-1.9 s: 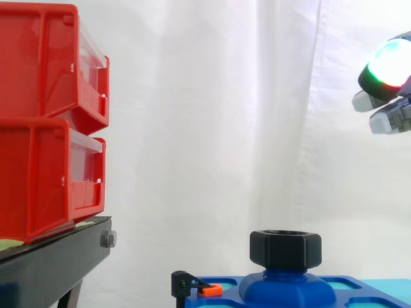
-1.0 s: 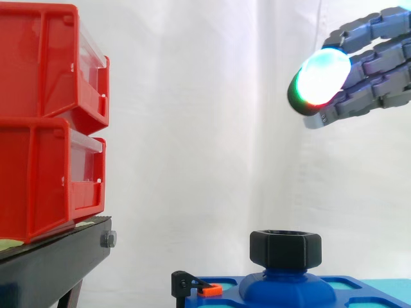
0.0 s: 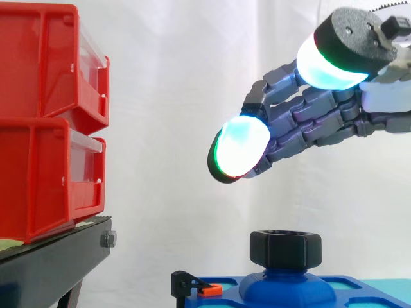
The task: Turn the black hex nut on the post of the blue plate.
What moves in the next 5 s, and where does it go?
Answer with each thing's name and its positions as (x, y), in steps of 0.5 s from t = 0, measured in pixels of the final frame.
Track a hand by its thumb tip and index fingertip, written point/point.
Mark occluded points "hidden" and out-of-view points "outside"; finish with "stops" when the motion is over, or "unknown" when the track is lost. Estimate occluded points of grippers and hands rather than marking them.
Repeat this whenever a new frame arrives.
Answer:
five-fingered robot hand: (311, 72)/(229, 175) (329, 146)/(227, 202) (353, 214)/(231, 219) (344, 222)/(231, 218) (334, 213)/(225, 209) (326, 229)/(221, 226) (320, 240)/(218, 241) (317, 228)/(224, 244) (319, 222)/(229, 242) (324, 216)/(237, 239) (321, 202)/(235, 231)

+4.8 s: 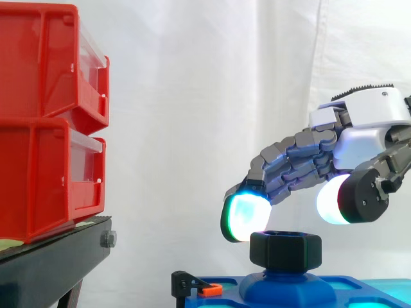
five-fingered robot hand: (328, 210)/(243, 237) (311, 189)/(223, 221) (303, 199)/(210, 230) (309, 233)/(214, 265) (314, 228)/(224, 269) (319, 219)/(230, 261) (325, 210)/(238, 251) (326, 206)/(238, 249) (324, 205)/(233, 253) (322, 205)/(228, 257) (324, 206)/(228, 257)

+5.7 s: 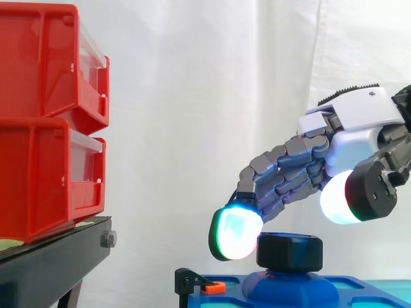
five-fingered robot hand: (331, 210)/(233, 255) (342, 203)/(242, 247) (332, 178)/(241, 228) (320, 181)/(224, 236) (326, 204)/(228, 258) (335, 213)/(235, 263) (341, 209)/(240, 256) (348, 206)/(245, 249) (338, 197)/(238, 244) (323, 187)/(227, 239) (309, 176)/(217, 235)

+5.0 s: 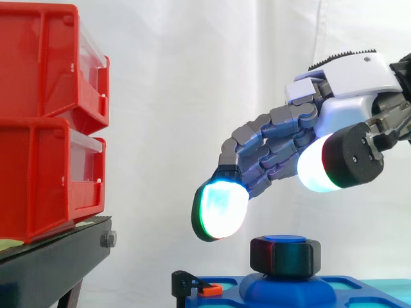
five-fingered robot hand: (309, 176)/(217, 235) (324, 214)/(229, 268) (320, 217)/(227, 267) (324, 219)/(232, 265) (324, 213)/(233, 257) (329, 212)/(241, 254) (330, 205)/(243, 247) (307, 177)/(217, 221) (296, 199)/(201, 243) (311, 225)/(213, 268) (321, 239)/(226, 282)

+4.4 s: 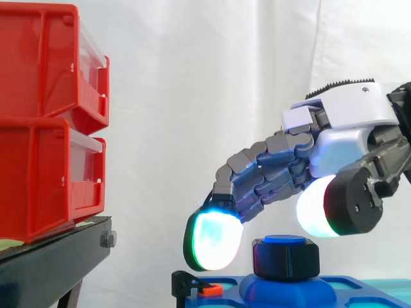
five-fingered robot hand: (308, 221)/(209, 265) (321, 239)/(225, 282) (323, 235)/(228, 279) (324, 230)/(229, 272) (330, 226)/(232, 266) (334, 220)/(237, 260) (325, 191)/(230, 236) (309, 180)/(216, 229) (305, 196)/(210, 246) (325, 238)/(223, 272) (329, 239)/(230, 278)

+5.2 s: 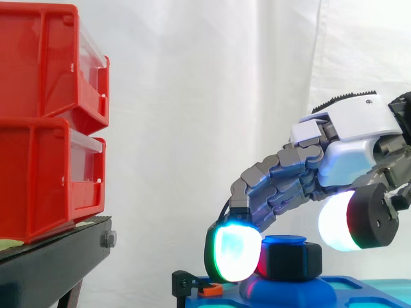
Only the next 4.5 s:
five-fingered robot hand: (329, 234)/(232, 278) (332, 227)/(233, 268) (332, 218)/(234, 257) (328, 202)/(232, 242) (310, 172)/(217, 219) (302, 180)/(207, 236) (311, 233)/(223, 277) (313, 237)/(227, 279) (314, 247)/(228, 275) (314, 258)/(229, 271)

